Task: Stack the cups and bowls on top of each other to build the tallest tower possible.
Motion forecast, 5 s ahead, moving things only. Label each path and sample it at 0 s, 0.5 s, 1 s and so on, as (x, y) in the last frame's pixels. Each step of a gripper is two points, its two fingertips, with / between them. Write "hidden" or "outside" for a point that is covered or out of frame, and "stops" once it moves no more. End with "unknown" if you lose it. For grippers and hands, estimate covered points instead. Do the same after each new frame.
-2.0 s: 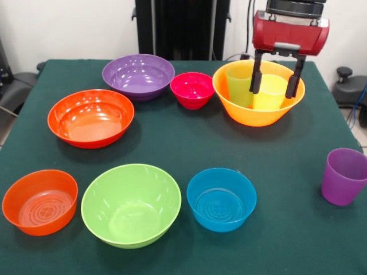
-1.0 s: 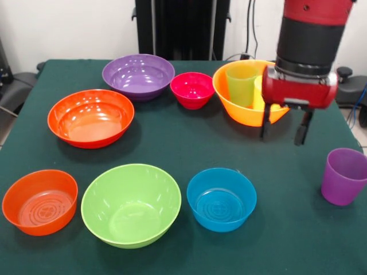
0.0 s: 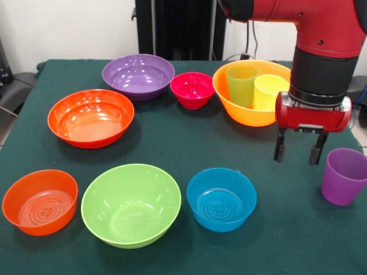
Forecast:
gripper: (310, 165)/(285, 162) (312, 156)/(287, 153) (325, 157)/(299, 154) (347, 159)/(320, 157) (350, 167)/(324, 165) (349, 171)/(324, 169) (341, 166)/(318, 163) (339, 165)/(317, 163) (335, 170)/(313, 168) (329, 172)/(309, 170) (326, 173)/(316, 172)

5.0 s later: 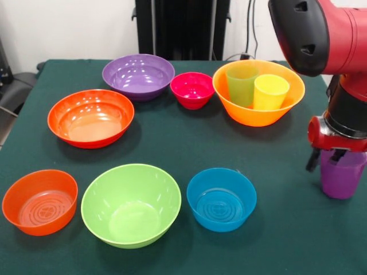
purple cup: (342, 170) (364, 168) (354, 138) (338, 91) (320, 62) (313, 57) (306, 52) (299, 50) (292, 51) (282, 54) (272, 59)
large yellow-orange bowl: (259, 92) (259, 92) (259, 92) (259, 92) (259, 92) (259, 92) (259, 92) (259, 92) (261, 92) (267, 93) (270, 93)
green cup: (242, 85) (242, 85) (242, 85) (242, 85) (242, 85) (242, 85) (242, 85) (242, 85) (244, 85) (249, 88) (251, 90)
yellow cup: (270, 95) (270, 95) (270, 95) (270, 95) (270, 95) (270, 95) (270, 95) (270, 95) (272, 94) (280, 93) (284, 92)
gripper: (329, 173)/(308, 171) (343, 173)/(343, 173) (344, 161)/(344, 161) (331, 118)/(331, 118) (307, 73)/(307, 73) (299, 62)/(299, 62) (295, 57)/(295, 57) (286, 52)/(286, 52) (282, 54)/(282, 54) (274, 56)/(274, 56) (260, 59)/(260, 59)

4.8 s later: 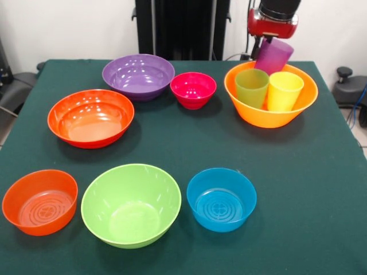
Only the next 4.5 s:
purple cup: (272, 58) (271, 60) (272, 61) (275, 67) (275, 78) (275, 86) (269, 87) (272, 87) (274, 87) (276, 89)
green cup: (251, 90) (252, 89) (252, 90) (251, 90) (251, 94) (251, 96) (251, 96) (254, 97) (259, 99) (253, 97)
yellow cup: (284, 92) (284, 91) (285, 91) (290, 93) (290, 96) (286, 99) (284, 100) (287, 100) (292, 101) (286, 102)
gripper: (259, 60)/(259, 60) (257, 62)/(257, 62) (257, 63)/(257, 63) (261, 69)/(261, 69) (259, 82)/(259, 82) (258, 90)/(258, 90) (260, 92)/(256, 91) (269, 94)/(252, 92) (280, 86)/(261, 85) (291, 78)/(271, 77)

